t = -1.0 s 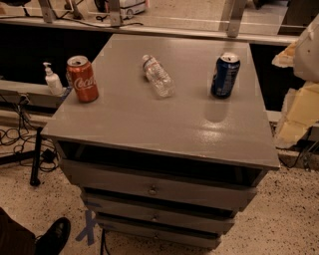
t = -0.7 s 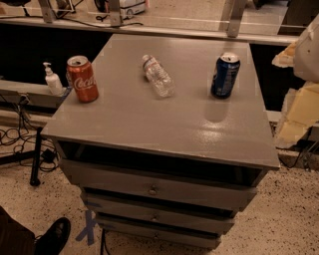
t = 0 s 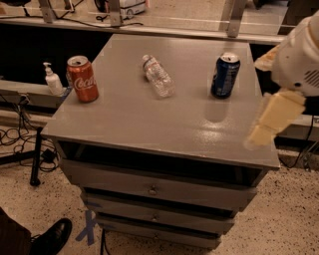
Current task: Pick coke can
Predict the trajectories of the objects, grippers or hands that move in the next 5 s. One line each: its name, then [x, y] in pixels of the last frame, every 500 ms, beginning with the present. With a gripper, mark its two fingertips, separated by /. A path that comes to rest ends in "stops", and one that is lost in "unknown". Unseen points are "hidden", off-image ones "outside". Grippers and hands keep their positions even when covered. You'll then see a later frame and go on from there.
robot gripper: [250, 145]/[256, 64] [194, 137]/[212, 64] [145, 140]/[180, 77] [143, 137]/[179, 74] [133, 134]/[173, 74] [108, 127]/[154, 74] [87, 120]/[137, 76] [76, 114]/[126, 73] [64, 107]/[116, 71] [62, 100]/[112, 67] [60, 93]/[109, 63]

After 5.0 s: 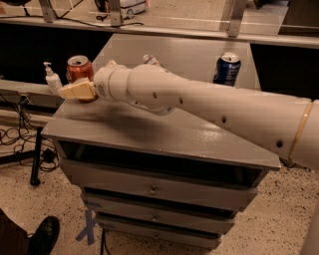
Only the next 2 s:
red coke can: [83, 79] [84, 78] [86, 76] [91, 72] [103, 63]
robot gripper: [60, 93]/[109, 63] [65, 81]/[98, 63] [70, 77]/[94, 64] [76, 74]/[99, 61] [87, 64]/[112, 51]

